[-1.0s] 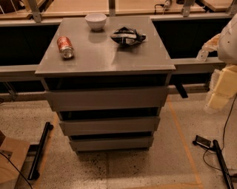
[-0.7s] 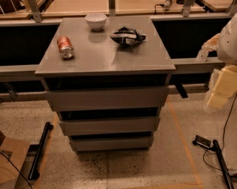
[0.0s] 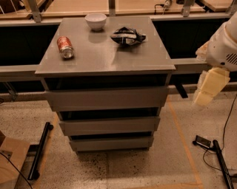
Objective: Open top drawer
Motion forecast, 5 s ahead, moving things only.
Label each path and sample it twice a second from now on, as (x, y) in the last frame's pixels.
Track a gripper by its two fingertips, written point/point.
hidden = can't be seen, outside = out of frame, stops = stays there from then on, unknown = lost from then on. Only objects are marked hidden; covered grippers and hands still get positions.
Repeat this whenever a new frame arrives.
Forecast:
robot gripper: (198, 107)/(195, 103) (185, 112)/(183, 107) (167, 112)/(166, 107) (158, 112)/(157, 107) (154, 115)/(153, 110) (151, 118)/(151, 112) (146, 114)/(146, 109) (140, 111)/(140, 107) (134, 111)/(135, 107) (135, 106)/(135, 103) (136, 99)/(136, 97)

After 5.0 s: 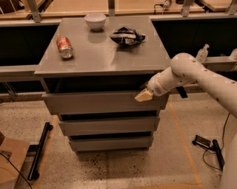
gray drawer: (106, 85) (106, 89) (106, 89) (106, 90) (107, 92) (107, 94) (107, 97) (107, 100) (107, 105) (107, 113) (107, 119)
robot gripper: (136, 99)/(136, 97) (135, 105)/(136, 101) (135, 105)/(136, 101) (135, 108)/(136, 102) (140, 120)/(140, 114) (144, 132)/(143, 126) (144, 136)/(143, 129) (143, 139)/(142, 133) (143, 138)/(142, 132) (148, 141)/(148, 135) (150, 145)/(149, 139)

